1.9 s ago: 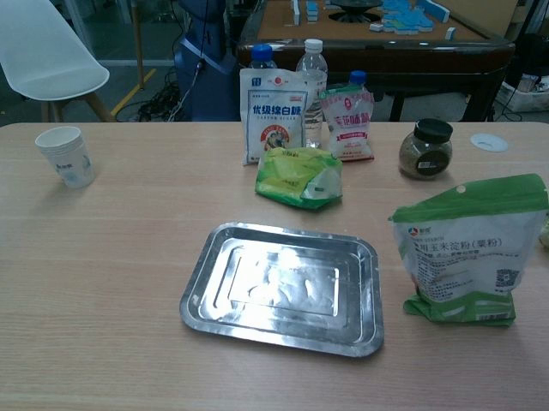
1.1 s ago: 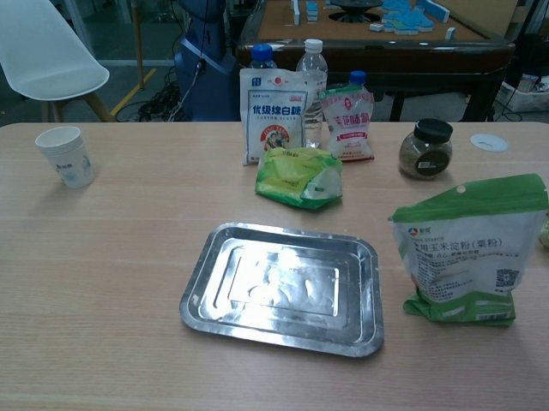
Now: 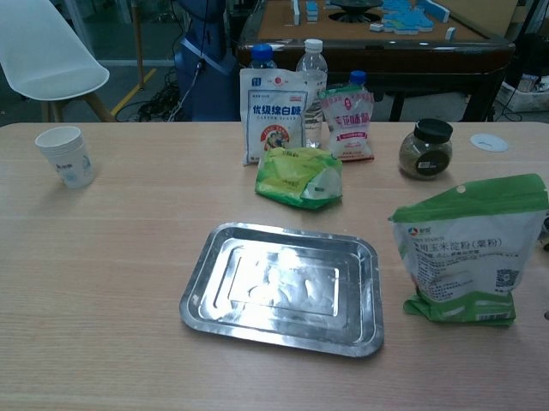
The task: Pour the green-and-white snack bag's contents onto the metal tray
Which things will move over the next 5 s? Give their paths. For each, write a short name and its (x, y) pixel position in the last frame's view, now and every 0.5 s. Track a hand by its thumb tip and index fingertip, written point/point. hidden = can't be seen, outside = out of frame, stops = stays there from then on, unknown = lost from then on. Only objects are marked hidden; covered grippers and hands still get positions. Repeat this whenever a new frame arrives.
green-and-white snack bag: (468, 248) (468, 248) (462, 246) (456, 236) (447, 211) (395, 169) (361, 189) (353, 202) (353, 206) (349, 200) (353, 200)
five-fingered robot hand: (545, 316)/(528, 233) (500, 323)/(504, 245) (488, 293)/(488, 255) (488, 264)/(480, 247) (486, 234)/(474, 221) (441, 178)/(431, 165) (408, 182)/(398, 173) (401, 185)/(390, 180) (401, 186)/(391, 182) (395, 181)/(385, 176) (398, 181)/(387, 177)

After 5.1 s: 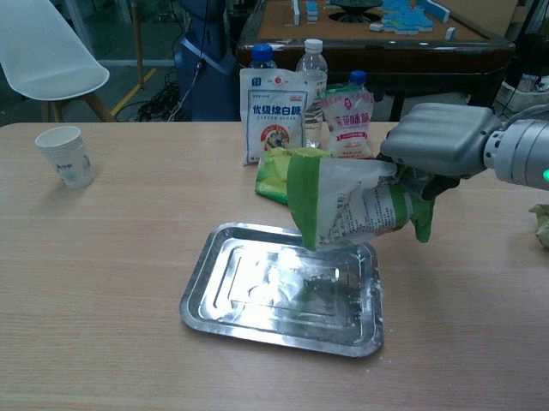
green-and-white snack bag: (353, 199) (357, 223) (352, 183) (348, 176) (377, 188) (400, 199) (404, 215) (393, 237) (390, 242) (383, 249) (377, 243)
five-fingered robot hand: (399, 182)/(388, 177) (400, 203)/(389, 199) (400, 171)/(390, 166) (395, 171)/(388, 163) (420, 190)/(410, 177) (440, 211)/(431, 193) (440, 227)/(434, 207) (427, 248)/(416, 214) (419, 263)/(405, 212) (391, 250)/(377, 205) (381, 225)/(375, 200)

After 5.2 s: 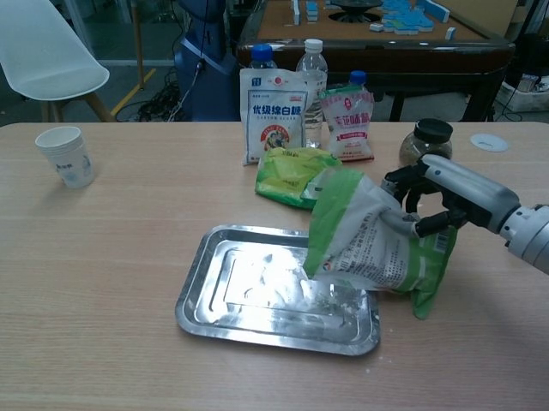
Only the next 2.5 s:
green-and-white snack bag: (376, 239) (393, 222) (425, 237) (439, 239) (445, 239) (446, 239)
five-fingered robot hand: (380, 214)/(377, 198) (415, 206)/(409, 188) (450, 228)/(447, 208) (470, 251)/(469, 210) (503, 248)/(492, 199) (541, 264)/(519, 196)

